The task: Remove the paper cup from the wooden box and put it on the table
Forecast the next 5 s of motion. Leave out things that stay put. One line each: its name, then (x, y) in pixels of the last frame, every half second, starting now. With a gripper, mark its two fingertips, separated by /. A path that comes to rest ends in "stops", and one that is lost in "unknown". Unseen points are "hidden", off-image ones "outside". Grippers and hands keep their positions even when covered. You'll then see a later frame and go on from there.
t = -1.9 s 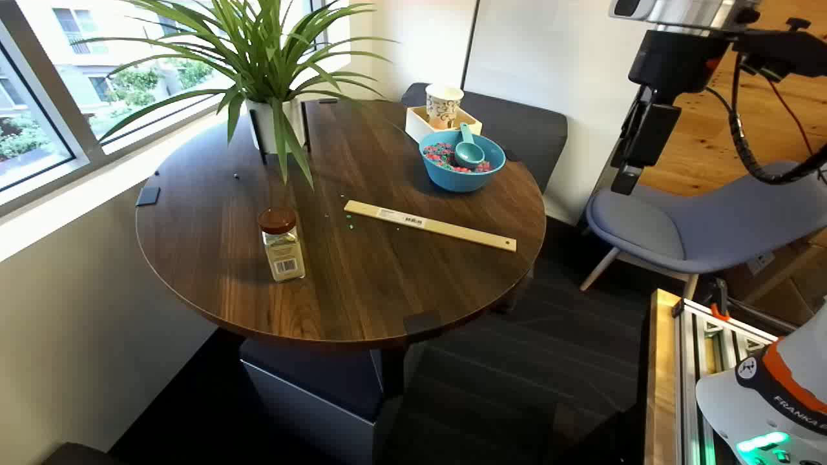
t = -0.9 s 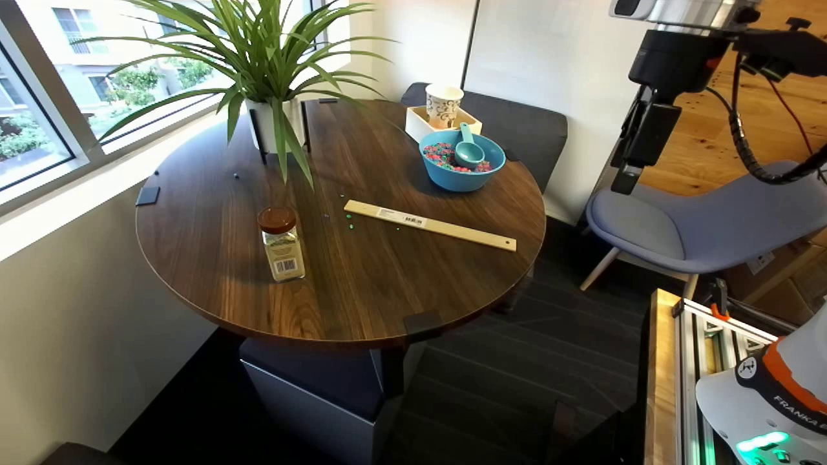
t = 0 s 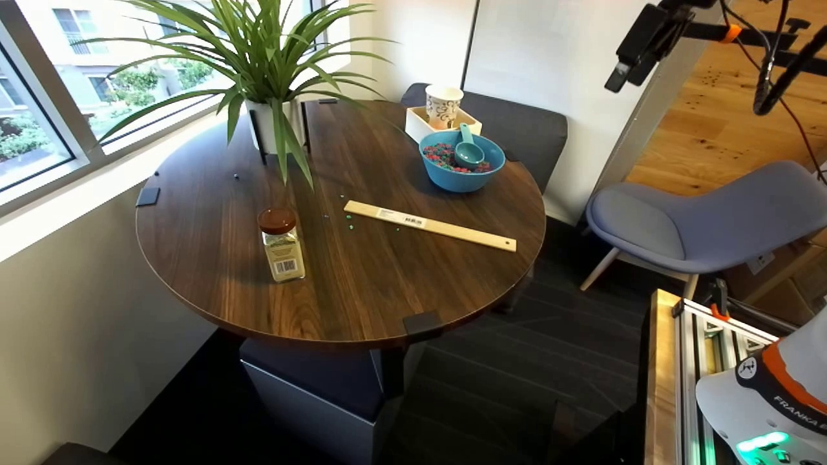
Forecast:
patterned paper cup: (442, 111) (442, 111) (442, 111) (442, 111) (442, 111) (442, 111) (442, 111) (442, 111) (442, 111) (440, 108) (439, 88)
gripper: (633, 80)/(612, 87) (592, 20)/(556, 15) (583, 17)/(547, 12) (525, 32)/(488, 27) (496, 72)/(461, 67) (498, 92)/(465, 90) (498, 94)/(464, 93) (488, 88)/(456, 86) (475, 99)/(453, 99) (459, 93)/(454, 93) (453, 77)/(451, 77)

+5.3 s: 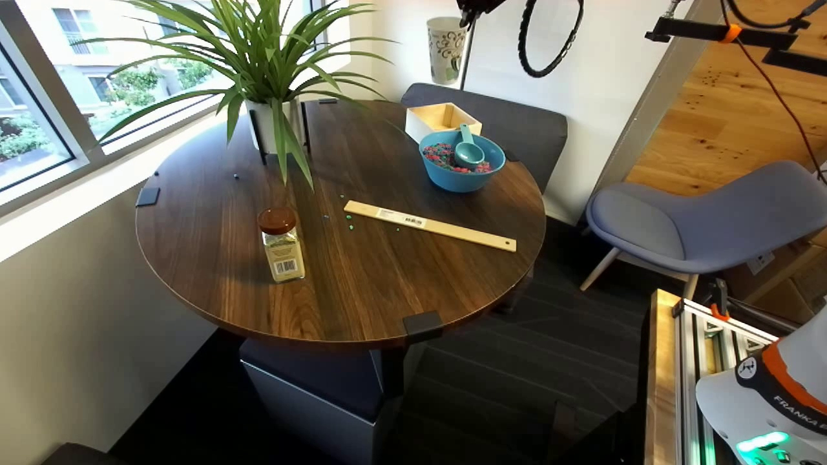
patterned paper cup: (446, 50) (413, 4) (398, 4) (368, 31) (327, 104) (330, 141) (329, 156) (325, 162) (316, 158) (312, 158) (312, 164)
gripper: (465, 28)/(464, 28) outside outside outside (346, 73)/(344, 73) (347, 118)/(346, 118) (349, 126)/(347, 126) (343, 139)/(341, 139) (336, 133)/(335, 133) (331, 136)/(330, 136) (336, 140)/(325, 142)

